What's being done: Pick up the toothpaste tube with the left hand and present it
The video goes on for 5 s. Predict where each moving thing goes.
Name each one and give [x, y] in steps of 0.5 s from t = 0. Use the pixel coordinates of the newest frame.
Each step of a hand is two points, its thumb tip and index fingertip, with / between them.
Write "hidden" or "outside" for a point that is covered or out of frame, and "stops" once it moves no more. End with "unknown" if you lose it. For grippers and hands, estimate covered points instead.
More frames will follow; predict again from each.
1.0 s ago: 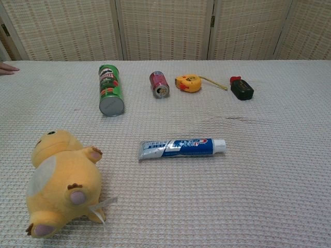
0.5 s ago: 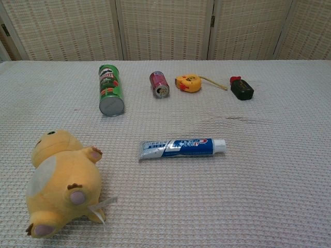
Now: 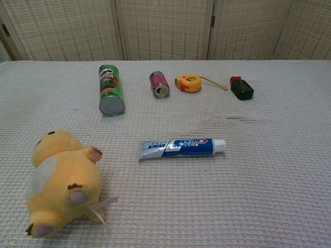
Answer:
blue and white toothpaste tube: [182, 148] [182, 148] [182, 148] [182, 148] [182, 148] [183, 148] [186, 150] [186, 150] [183, 140] [172, 87] [169, 63]
left robot hand: outside [0, 101]/[5, 67] [89, 100]/[112, 73] [132, 137]/[157, 105] [153, 159]/[174, 130] [153, 153]/[165, 133] [165, 159]/[176, 139] [171, 158]/[179, 139] [171, 147]/[175, 132] [155, 99]/[162, 81] [147, 79]/[151, 58]

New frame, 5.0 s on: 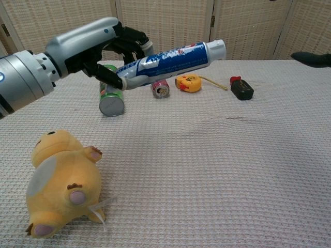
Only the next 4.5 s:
blue and white toothpaste tube: [169, 63] [170, 59] [172, 60] [171, 59] [170, 64] [165, 78] [160, 98] [161, 120] [155, 128] [153, 132]
left robot hand: [147, 79]/[151, 58] [147, 75]/[151, 53] [149, 75]/[153, 52] [149, 76]/[153, 53] [149, 81]/[154, 57] [146, 91]/[152, 69] [144, 106]/[151, 88] [146, 118]/[160, 102] [123, 105]/[143, 85] [96, 91]/[115, 68]
right robot hand: [292, 55]/[272, 0] [242, 55]/[222, 0] [222, 53]/[203, 0] [224, 51]/[206, 0] [225, 41]/[209, 0] [233, 33]/[221, 0] [278, 28]/[266, 0] [315, 29]/[304, 0] [319, 34]/[309, 0] outside

